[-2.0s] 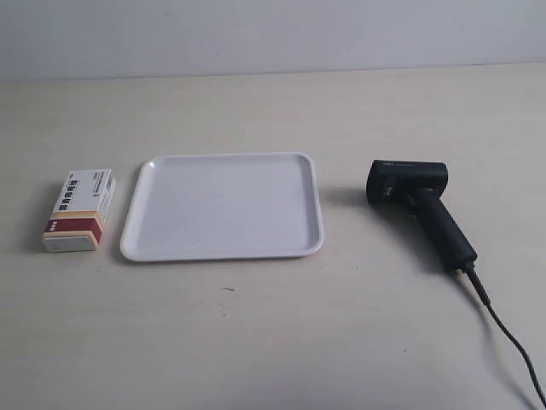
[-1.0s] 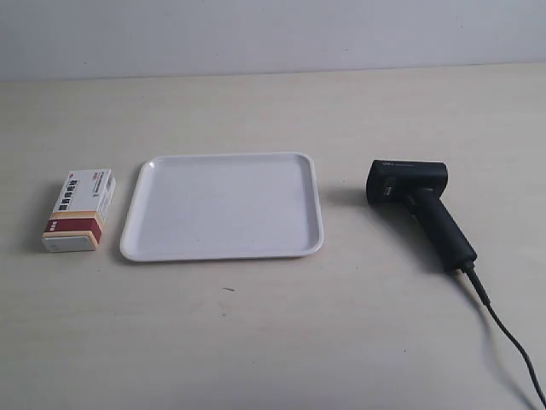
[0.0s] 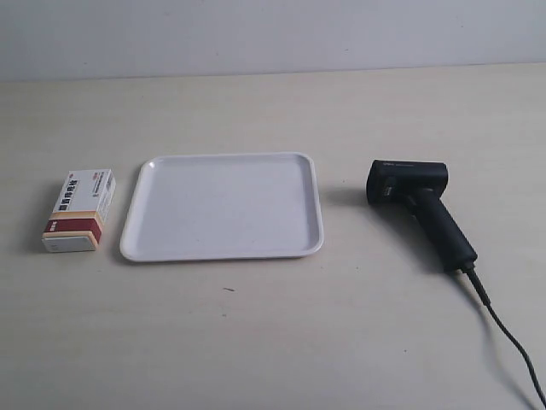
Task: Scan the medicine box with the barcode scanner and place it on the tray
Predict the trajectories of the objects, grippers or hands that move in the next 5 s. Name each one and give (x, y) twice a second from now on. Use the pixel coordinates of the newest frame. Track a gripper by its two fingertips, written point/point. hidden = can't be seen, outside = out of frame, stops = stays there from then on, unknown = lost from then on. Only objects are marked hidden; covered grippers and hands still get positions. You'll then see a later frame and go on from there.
white and red medicine box: (79, 210) (79, 210) (79, 210) (88, 182) (151, 149) (208, 165) (209, 176) (210, 183) (210, 190) (208, 196) (209, 201)
black barcode scanner: (421, 208) (421, 208) (421, 208) (421, 208) (421, 208) (421, 208) (425, 206) (430, 202) (428, 198) (434, 189) (427, 201)
robot's left gripper: outside (22, 165)/(69, 167) (37, 202)/(109, 210) (58, 192)/(100, 198) (171, 129)/(199, 157) (197, 158)/(217, 191) (198, 162)/(217, 196) (208, 170)/(211, 212) (210, 174)/(209, 217) (205, 181)/(212, 220) (205, 188)/(214, 225)
robot's right gripper: outside outside outside outside (534, 150)/(538, 151) (398, 195)/(458, 193) (385, 210)/(438, 204) (412, 195)/(457, 185) (401, 200)/(444, 188) (409, 191)/(451, 185) (401, 203)/(441, 197)

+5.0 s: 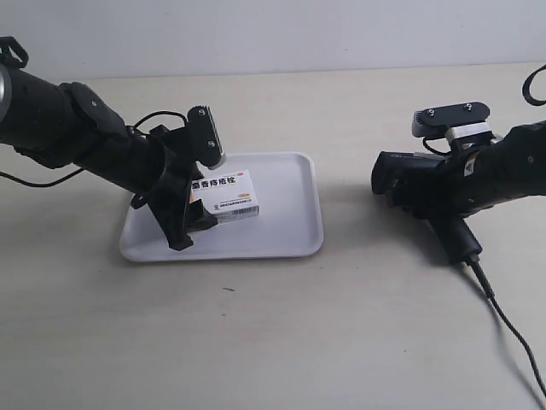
robot's left gripper: (205, 188)/(214, 225) (204, 179)/(220, 237) (183, 61)/(225, 129) (106, 4)/(108, 6) outside outside outside outside outside stops
robot's right gripper: (401, 203)/(441, 197) (396, 204)/(441, 198) (421, 138)/(495, 129) outside outside outside outside outside outside outside outside

